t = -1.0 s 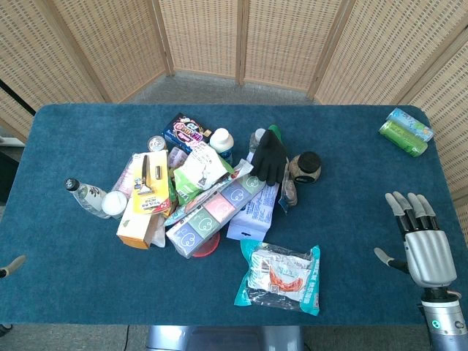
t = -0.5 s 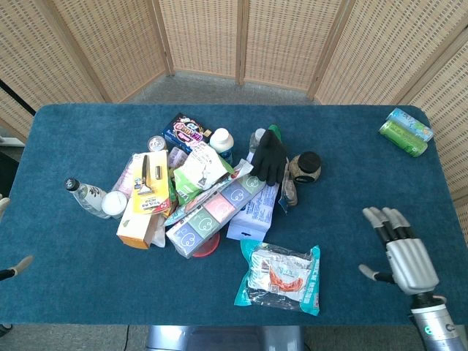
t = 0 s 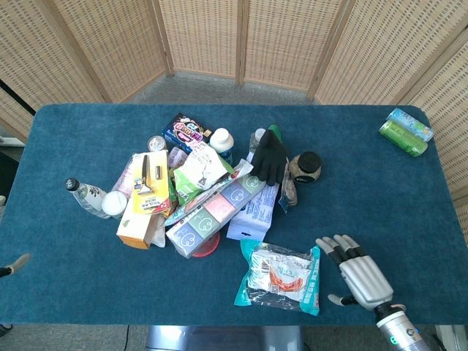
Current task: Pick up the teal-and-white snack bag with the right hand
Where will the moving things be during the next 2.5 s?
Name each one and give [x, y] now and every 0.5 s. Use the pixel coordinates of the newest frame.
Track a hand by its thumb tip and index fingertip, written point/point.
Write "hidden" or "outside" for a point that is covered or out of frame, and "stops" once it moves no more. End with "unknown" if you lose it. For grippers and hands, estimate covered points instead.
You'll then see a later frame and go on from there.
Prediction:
teal-and-white snack bag: [279, 277] [279, 277] [278, 277] [276, 277] [285, 267] [298, 243]
right robot hand: [329, 296]/[317, 240] [308, 303]/[289, 250] [300, 300]/[283, 251] [297, 297]/[282, 257] [302, 288]/[291, 253] [314, 268]/[307, 231]

